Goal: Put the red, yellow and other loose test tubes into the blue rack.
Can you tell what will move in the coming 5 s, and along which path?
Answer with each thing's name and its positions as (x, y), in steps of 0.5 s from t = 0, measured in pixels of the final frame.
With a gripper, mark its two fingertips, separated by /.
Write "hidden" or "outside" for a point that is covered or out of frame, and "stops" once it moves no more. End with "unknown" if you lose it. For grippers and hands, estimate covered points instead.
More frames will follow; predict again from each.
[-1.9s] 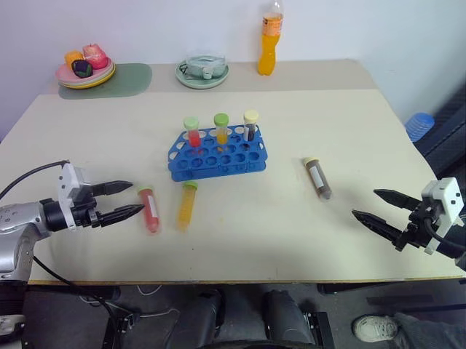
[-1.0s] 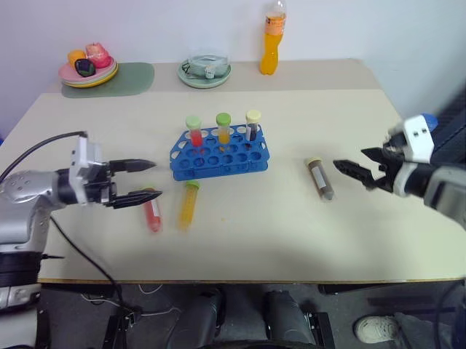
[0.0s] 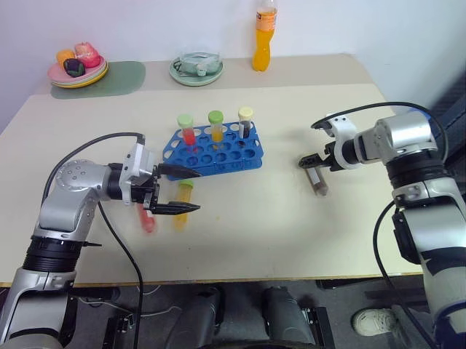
brown test tube with cream cap: (314, 174) (313, 175) (312, 175) (312, 176) (282, 157) (260, 145) (247, 130) (241, 126) (240, 130) (242, 136) (240, 144)
left gripper: (202, 175)/(201, 207) (202, 176)/(205, 206) (203, 177)/(210, 205) (203, 177)/(213, 204) (195, 167)/(209, 190) (191, 157)/(208, 178) (188, 149)/(207, 169) (182, 148)/(203, 168) (175, 149)/(197, 168) (165, 152)/(188, 171) (155, 161)/(178, 179)
right gripper: (299, 164)/(312, 161) (298, 165)/(310, 161) (297, 167)/(309, 161) (296, 170)/(307, 163) (268, 151)/(281, 142) (248, 137)/(263, 128) (236, 120)/(253, 114) (230, 114)/(248, 110) (231, 117)/(247, 114) (226, 121)/(248, 113) (219, 124)/(245, 110)

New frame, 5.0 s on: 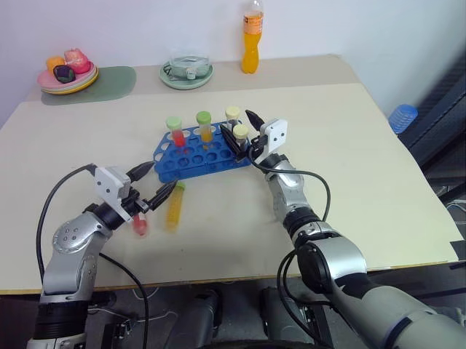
brown test tube with cream cap: (240, 144) (240, 144) (241, 144) (245, 143) (247, 143) (250, 143) (251, 143) stops
yellow test tube with green cap: (175, 207) (175, 207) (176, 206) (178, 205) (180, 204) (174, 204) (172, 204) (180, 194) (198, 150) (220, 138) (227, 139)
red test tube with pale green cap: (138, 213) (138, 213) (139, 213) (142, 210) (144, 209) (146, 208) stops
left gripper: (155, 161)/(178, 179) (163, 157)/(184, 175) (161, 161)/(179, 173) (177, 175)/(185, 181) (185, 185)/(188, 191) (179, 187)/(189, 195) (178, 188)/(187, 195) (186, 180)/(193, 184) (198, 135)/(210, 141) (216, 124)/(232, 132) (225, 127)/(239, 135)
right gripper: (219, 124)/(245, 110) (233, 120)/(262, 95) (260, 143)/(285, 116) (281, 174)/(300, 145) (288, 190)/(304, 159) (292, 203)/(308, 171) (294, 217)/(308, 182) (295, 221)/(307, 185) (295, 215)/(307, 180) (297, 206)/(313, 172) (297, 205)/(315, 172)

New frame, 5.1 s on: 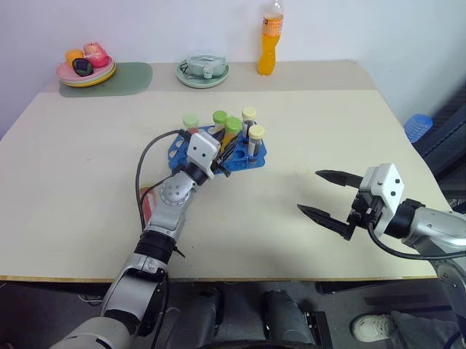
yellow test tube with green cap: (228, 139) (227, 143) (225, 146) (224, 149) (225, 149) (228, 149) stops
red test tube with pale green cap: (149, 207) (152, 206) (155, 206) (158, 205) (159, 204) (162, 203) (163, 203) (166, 191) (172, 163) (178, 134) (188, 136)
left gripper: (226, 128)/(240, 135) (214, 130)/(226, 135) (200, 129)/(209, 133) (185, 129)/(191, 131) (172, 156)/(184, 156) (157, 175)/(176, 171) (153, 188)/(174, 184) (156, 179)/(177, 176) (162, 146)/(184, 146) (169, 112)/(191, 116) (181, 116)/(200, 121)
right gripper: (297, 205)/(315, 172) (290, 208)/(306, 174) (282, 212)/(294, 177) (274, 216)/(282, 179) (266, 215)/(273, 178) (260, 213)/(265, 177) (259, 214)/(266, 178) (263, 214)/(270, 178) (267, 211)/(275, 176) (271, 208)/(280, 173) (277, 208)/(288, 173)

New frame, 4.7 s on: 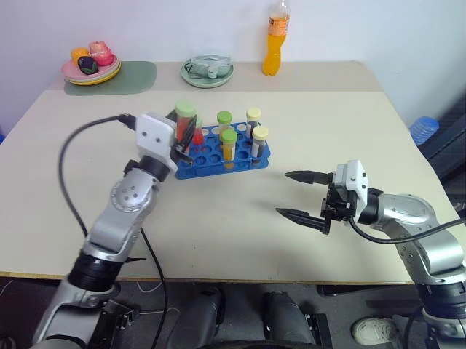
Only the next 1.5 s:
red test tube with pale green cap: (184, 131) (190, 139) (196, 148) (199, 155)
left gripper: (178, 108)/(197, 114) (183, 121)/(202, 126) (189, 133)/(207, 139) (191, 142)/(211, 148)
right gripper: (275, 209)/(285, 174) (279, 208)/(290, 173) (283, 207)/(296, 173) (286, 207)/(300, 172)

